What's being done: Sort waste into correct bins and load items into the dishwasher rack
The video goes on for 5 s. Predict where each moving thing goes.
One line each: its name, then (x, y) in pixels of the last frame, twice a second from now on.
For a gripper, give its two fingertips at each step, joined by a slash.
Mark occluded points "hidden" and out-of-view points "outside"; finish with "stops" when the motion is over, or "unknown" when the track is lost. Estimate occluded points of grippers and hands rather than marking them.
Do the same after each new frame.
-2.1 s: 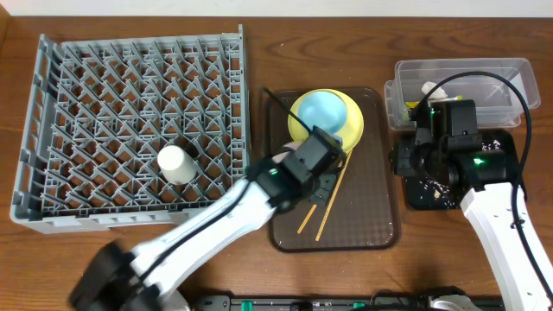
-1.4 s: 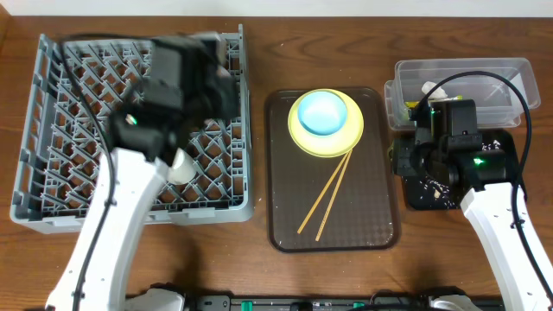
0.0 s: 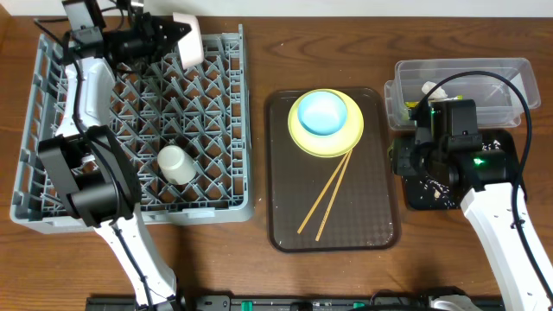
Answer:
pale pink bowl: (188, 41) (180, 52) (174, 71) (168, 73) hidden (168, 73) stops
light blue bowl: (321, 112) (321, 112) (321, 112) (321, 112) (321, 112) hidden hidden (315, 112) (305, 116) hidden (213, 63)
robot's left gripper: (189, 28)/(189, 27) (177, 37)/(177, 36) (151, 63)/(154, 44) (128, 70)/(145, 44) (222, 73)/(258, 68) (312, 120)/(345, 136) (317, 115)/(344, 132) (322, 127)/(331, 134) (326, 130)/(327, 130) (299, 85)/(300, 85) (221, 56)/(222, 56)
robot's right gripper: (390, 152)/(410, 154) (390, 153)/(410, 154) (390, 153)/(410, 155) (389, 154)/(411, 155) (409, 156)/(432, 163) (424, 162)/(448, 172) stops

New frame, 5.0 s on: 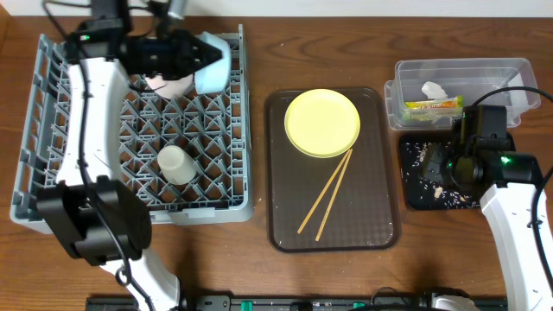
light blue bowl: (213, 63) (204, 81) (198, 94) (196, 93) (199, 95) (199, 105) (196, 117) stops
robot's left gripper: (221, 56)/(222, 56) (202, 66)/(202, 65) (197, 76)/(197, 75) (190, 75)/(189, 75) (194, 75)/(194, 75) (196, 83)/(196, 82) (181, 108)/(189, 92) (136, 92)/(160, 74) (186, 83)/(222, 78) (279, 95)/(316, 106) (290, 145)/(325, 163)
robot's right gripper: (424, 165)/(447, 175) (424, 165)/(447, 175) (424, 165)/(447, 175) (424, 165)/(447, 175) (424, 165)/(447, 174) (424, 165)/(447, 174) (424, 164)/(447, 174) (423, 158)/(449, 169) (417, 154)/(444, 164) stops

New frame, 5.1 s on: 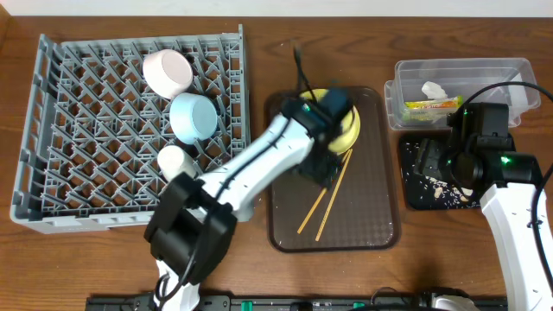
wooden chopstick: (325, 191) (325, 191) (325, 191) (325, 191) (323, 190) (314, 188) (306, 184) (285, 149) (244, 117) (239, 129) (239, 142)
robot's left gripper: (291, 157)/(325, 177) (282, 189)/(313, 210) (295, 191)/(324, 215) (294, 187)/(323, 210) (298, 196)/(314, 209) (302, 205)/(302, 206) (296, 204)/(297, 205) (278, 169)/(280, 170) (235, 135)/(236, 135) (234, 144)/(238, 145) (229, 140)/(245, 141)

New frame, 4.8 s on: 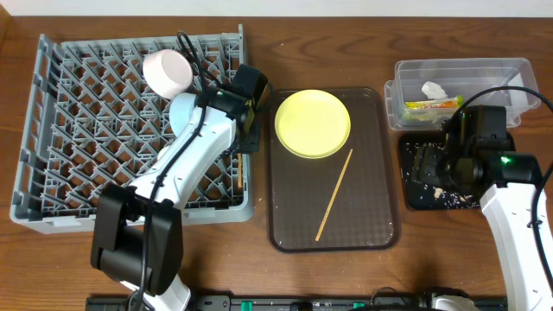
wooden chopstick: (334, 194) (334, 194) (334, 194) (334, 194) (333, 194) (333, 171) (262, 125) (238, 121) (235, 131) (231, 137) (231, 137)
robot's left gripper: (227, 143)/(242, 144) (276, 133)/(292, 137) (325, 176)/(339, 183) (326, 190)/(340, 196) (332, 193)/(334, 193) (337, 176)/(338, 177) (264, 120)/(265, 120) (228, 111)/(229, 111) (229, 120)/(237, 120) (233, 109)/(245, 109) (307, 124)/(319, 130)

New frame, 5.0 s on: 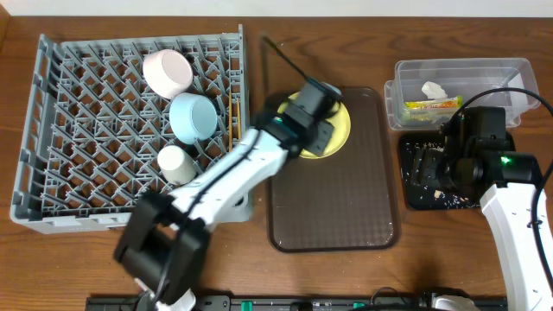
yellow plate: (313, 124) (311, 123) (302, 124) (301, 126) (269, 89) (254, 90) (239, 92) (238, 101) (237, 110) (237, 117) (237, 117)
robot's left gripper: (307, 124)/(319, 130) (320, 145)/(331, 153) (324, 151)/(326, 152) (328, 150)/(329, 151) (306, 107)/(307, 107) (247, 78)/(248, 78) (241, 78)/(241, 78) (237, 91)/(237, 90) (216, 105)/(235, 94) (160, 118)/(195, 106) (146, 164)/(184, 153)
robot's right gripper: (411, 170)/(441, 179) (411, 170)/(442, 179) (411, 170)/(441, 179) (411, 170)/(441, 179) (411, 170)/(441, 179) (411, 170)/(441, 179) (411, 171)/(441, 180) (411, 171)/(441, 180) (412, 163)/(442, 172) (383, 120)/(415, 118) (381, 149)/(408, 148)

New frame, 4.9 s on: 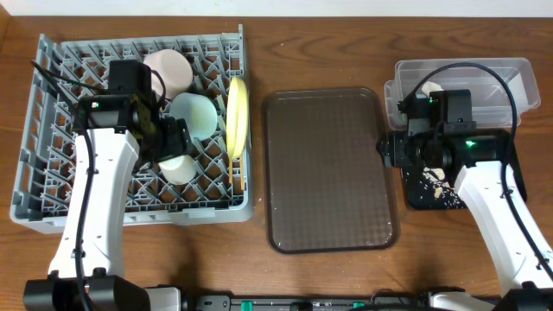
robot's left gripper: (147, 160)/(185, 148) (150, 157)/(191, 154) (148, 185)/(191, 184) (148, 185)/(191, 184) (148, 185)/(191, 184) (148, 185)/(191, 184) (148, 185)/(191, 184) (148, 185)/(191, 184) (148, 185)/(191, 184) (147, 186)/(191, 185) (156, 185)/(195, 183)
robot's right gripper: (379, 146)/(405, 145) (388, 144)/(431, 142) (400, 173)/(448, 170) (400, 181)/(447, 179) (407, 176)/(457, 173) (413, 176)/(465, 171) (414, 173)/(464, 172) (409, 178)/(457, 177) stops

